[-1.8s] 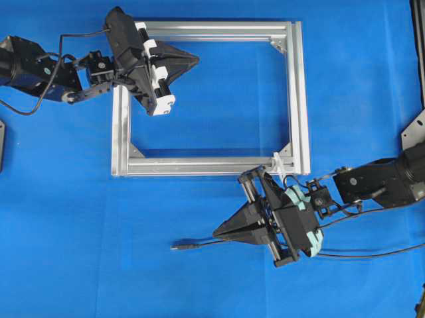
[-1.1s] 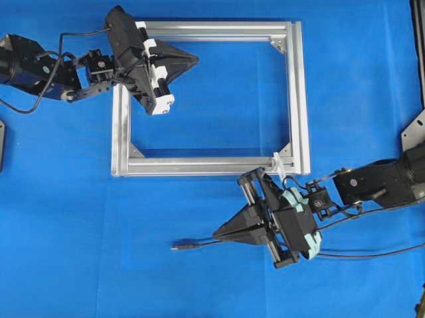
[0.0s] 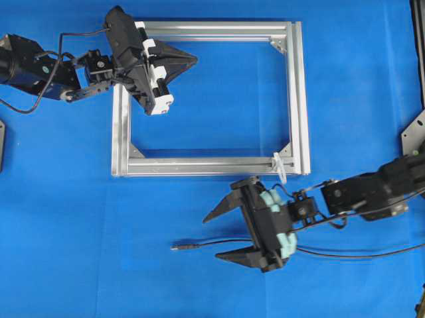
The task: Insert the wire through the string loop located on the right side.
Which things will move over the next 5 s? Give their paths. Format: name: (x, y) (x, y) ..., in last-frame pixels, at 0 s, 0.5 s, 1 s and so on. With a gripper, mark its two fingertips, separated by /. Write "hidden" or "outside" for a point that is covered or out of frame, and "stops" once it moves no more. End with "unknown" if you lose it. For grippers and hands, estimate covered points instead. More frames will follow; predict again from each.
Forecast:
black wire with plug: (298, 250) (298, 250) (298, 245) (296, 242) (296, 241) (296, 241) (296, 241) (300, 238) (327, 219) (356, 194) (362, 177)
robot's right gripper: (217, 263)/(203, 218) (210, 263)/(200, 221) (204, 242)/(204, 241) (204, 242)/(204, 241) (204, 243)/(204, 242) (205, 244)/(205, 242) (205, 243)/(204, 242) (207, 243)/(206, 242) (264, 225)/(264, 224) (327, 200)/(326, 199) (343, 186)/(342, 185)

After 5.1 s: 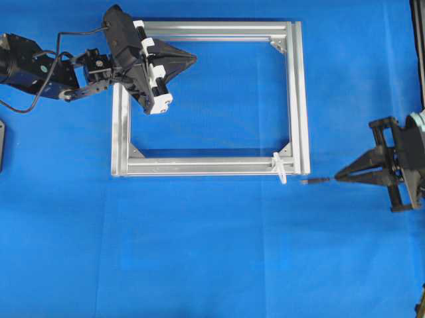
black wire with plug: (363, 174) (361, 160) (361, 160) (361, 160) (360, 160) (354, 162) (345, 165) (339, 168) stops
robot's left gripper: (194, 58)/(195, 61) (194, 58)/(195, 60) (194, 58)/(195, 60) (194, 58)/(195, 60) (194, 57)/(195, 60) (195, 57)/(196, 60) (195, 57)/(196, 60) (195, 57)/(196, 59) (202, 82)/(203, 84) (206, 158)/(206, 161) (203, 177)/(203, 180)
robot's right gripper: (341, 180)/(340, 179) (337, 163)/(336, 162) (337, 163)/(337, 162) (337, 163)/(336, 162) (336, 163)/(336, 162) (322, 162)/(322, 161) (293, 165)/(293, 164) (289, 165)/(289, 164) stops

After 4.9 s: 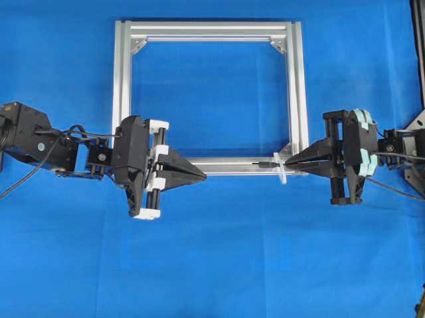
robot's left gripper: (203, 177)/(203, 180) (239, 179)/(239, 182) (280, 173)/(280, 176) (279, 154)/(280, 189) (271, 147)/(272, 190) (264, 150)/(265, 190) (264, 149)/(265, 190) (264, 150)/(265, 190) (268, 166)/(268, 173) stops
robot's right gripper: (289, 165)/(289, 164) (289, 166)/(289, 165) (288, 167)/(288, 166) (288, 167)/(288, 166) (288, 167)/(288, 166) (288, 167)/(288, 166) (288, 168)/(288, 167) (288, 167)/(288, 166) (288, 167)/(288, 166) (288, 169)/(288, 166) (290, 190)/(288, 146)

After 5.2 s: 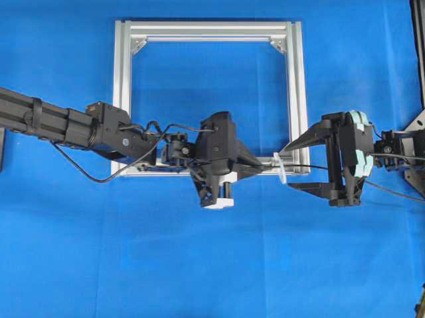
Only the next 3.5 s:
black wire with plug: (335, 170) (310, 176) (282, 174) (265, 173) (256, 171) stops
robot's left gripper: (262, 167)/(262, 173) (205, 159)/(205, 166) (145, 153)/(145, 159) (103, 153)/(103, 160) (96, 156)/(96, 162) (97, 138)/(93, 178) (109, 133)/(104, 175) (115, 126)/(110, 170)
robot's right gripper: (290, 190)/(288, 145) (289, 190)/(287, 145) (287, 190)/(286, 145) (288, 191)/(287, 146) (289, 191)/(288, 146) (289, 191)/(288, 147) (289, 187)/(287, 140) (296, 181)/(293, 131)

